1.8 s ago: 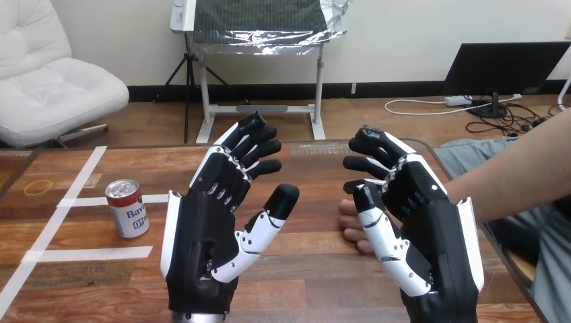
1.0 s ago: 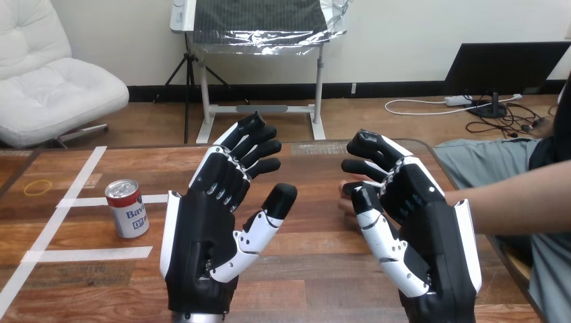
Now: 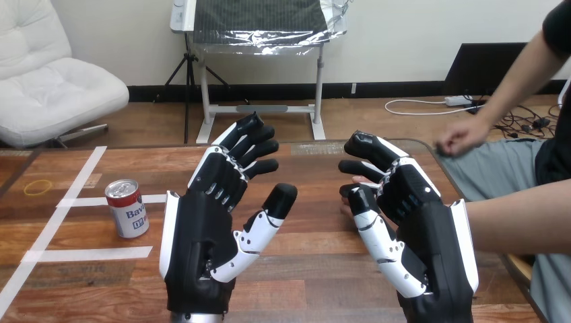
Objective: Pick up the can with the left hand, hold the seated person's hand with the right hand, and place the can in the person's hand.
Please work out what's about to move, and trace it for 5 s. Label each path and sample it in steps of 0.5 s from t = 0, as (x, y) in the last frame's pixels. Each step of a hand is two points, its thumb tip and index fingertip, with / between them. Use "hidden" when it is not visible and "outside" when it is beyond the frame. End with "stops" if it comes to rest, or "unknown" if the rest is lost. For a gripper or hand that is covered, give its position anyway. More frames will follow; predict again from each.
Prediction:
left robot hand: (288, 187)/(255, 115) (279, 186)/(236, 113) (265, 185)/(210, 111) (228, 181)/(153, 113) (190, 177)/(95, 116) (163, 175)/(56, 121) (154, 174)/(46, 128) (156, 176)/(56, 138) (169, 182)/(80, 148) (177, 184)/(97, 151) (176, 180)/(98, 150)
right robot hand: (353, 190)/(354, 135) (335, 203)/(359, 130) (322, 214)/(363, 126) (324, 213)/(368, 125) (327, 213)/(373, 124) (325, 216)/(369, 128) (324, 217)/(367, 131) (323, 218)/(366, 132) (321, 219)/(364, 132) stops

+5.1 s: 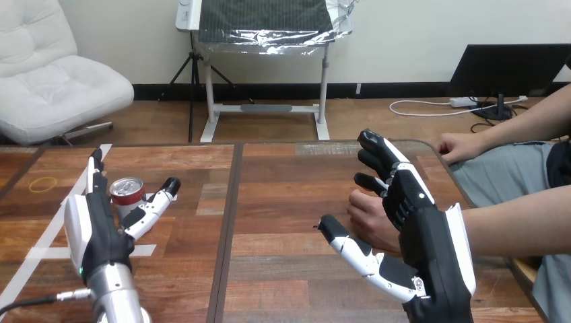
red and white drink can: (129, 208) (134, 206) (136, 204) (136, 204) (136, 204) (136, 204) (136, 204) (136, 204) (136, 204) (140, 205) (144, 209)
left robot hand: (176, 179)/(98, 150) (180, 181)/(103, 150) (177, 184)/(101, 157) (168, 187)/(89, 161) (157, 189)/(78, 160) (158, 193)/(81, 162) (161, 198)/(91, 167) (170, 203)/(108, 173) (178, 207)/(124, 172) (182, 206)/(137, 169) (179, 214)/(147, 174)
right robot hand: (321, 220)/(361, 134) (321, 220)/(359, 137) (320, 221)/(356, 139) (319, 223)/(353, 141) (318, 224)/(352, 143) (318, 225)/(351, 145) stops

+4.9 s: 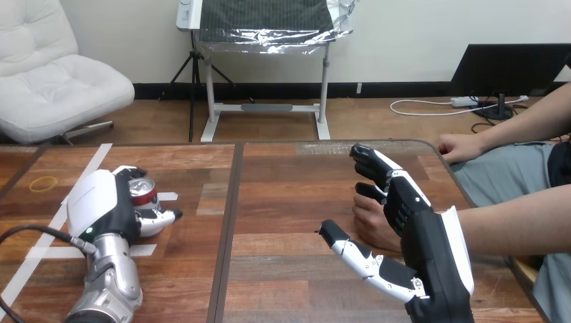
red and white drink can: (144, 207) (145, 215) (147, 221) (152, 223) (160, 223) (173, 224) (188, 212) (204, 201) (224, 194) (248, 196) (269, 194)
left robot hand: (180, 213)/(145, 172) (176, 217)/(151, 182) (177, 219)/(156, 189) (183, 220)/(160, 190) (190, 220)/(169, 190) (203, 220)/(184, 191) (218, 211)/(199, 180) (234, 203)/(216, 170) (256, 197)/(237, 163) (281, 201)/(263, 163) (305, 202)/(287, 161)
right robot hand: (322, 225)/(352, 148) (322, 226)/(351, 150) (322, 227)/(350, 152) (322, 227)/(349, 153) (322, 226)/(349, 153) (323, 226)/(350, 153) (323, 226)/(350, 153) (324, 226)/(351, 153) (326, 229)/(353, 156) (336, 241)/(363, 166) (352, 256)/(378, 178)

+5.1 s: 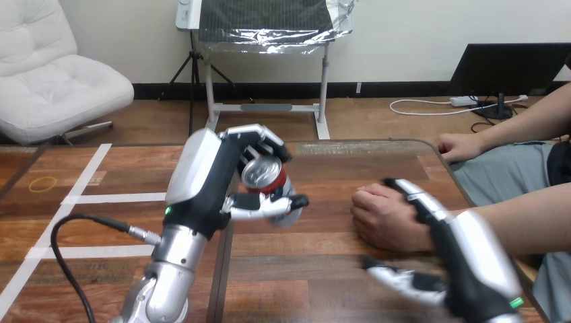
red and white drink can: (272, 191) (277, 182) (281, 180) (283, 180) (284, 181) (285, 183) stops
left robot hand: (308, 200)/(290, 159) (314, 192)/(297, 148) (318, 190)/(302, 145) (320, 191)/(304, 145) (321, 191)/(305, 146) (321, 193)/(306, 148) (322, 196)/(306, 150) stops
right robot hand: (361, 261)/(385, 181) (406, 259)/(417, 171) (433, 258)/(432, 170) (449, 257)/(439, 174) (462, 264)/(443, 183) (468, 275)/(443, 197) (469, 282)/(444, 207) (469, 285)/(447, 210) (473, 280)/(451, 211) (472, 277)/(453, 210) (469, 272)/(455, 209)

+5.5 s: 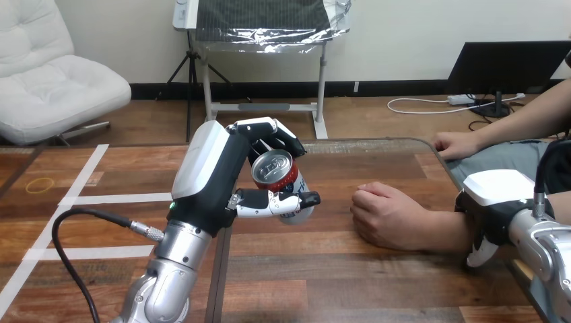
red and white drink can: (283, 186) (283, 187) (284, 188) (285, 188) (290, 186) (294, 184) (309, 180) (330, 176) (335, 171) (339, 167) (342, 170)
left robot hand: (319, 198)/(305, 153) (320, 199)/(306, 154) (321, 199)/(306, 155) (322, 199)/(308, 155) (326, 196)/(312, 152) (329, 193)/(316, 150) (345, 190)/(332, 147) (368, 187)/(355, 143) (377, 182)/(363, 138) (386, 177)/(370, 134) (390, 180)/(378, 141)
right robot hand: (467, 267)/(457, 208) (467, 266)/(459, 206) (467, 266)/(462, 205) (466, 264)/(464, 202) (463, 257)/(461, 193) (460, 250)/(459, 185) (453, 242)/(452, 174) (443, 234)/(442, 163) (442, 234)/(439, 163) (440, 235)/(437, 163) (444, 237)/(439, 168)
human hand on the left: (359, 186)/(353, 199) (357, 188)/(349, 204) (356, 190)/(344, 209) (354, 190)/(339, 213) (347, 183)/(328, 217) (341, 175)/(318, 221) (340, 170)/(308, 216) (344, 166)/(299, 205) (347, 165)/(304, 201) (350, 163)/(310, 196) (353, 167)/(312, 200)

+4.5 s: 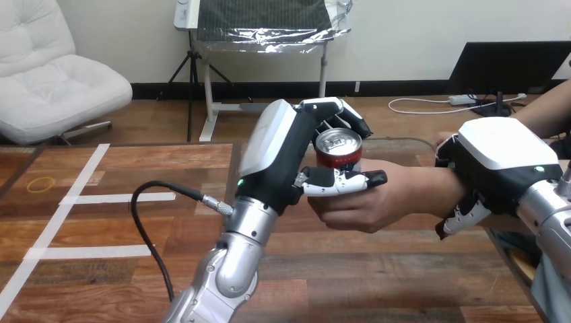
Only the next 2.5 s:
red and white drink can: (339, 167) (342, 170) (345, 177) (347, 185) stops
left robot hand: (386, 177)/(370, 134) (390, 180)/(378, 141) (393, 190)/(388, 148) (393, 206)/(392, 144) (383, 209)/(372, 128) (368, 203)/(349, 121)
right robot hand: (440, 235)/(437, 163) (444, 237)/(439, 168) (449, 242)/(437, 173) (456, 247)/(434, 168) (459, 244)/(441, 150) (462, 240)/(450, 143)
human hand on the left: (350, 163)/(310, 196) (353, 167)/(312, 200) (356, 173)/(315, 205) (358, 180)/(319, 205) (361, 182)/(321, 198) (362, 181)/(322, 197)

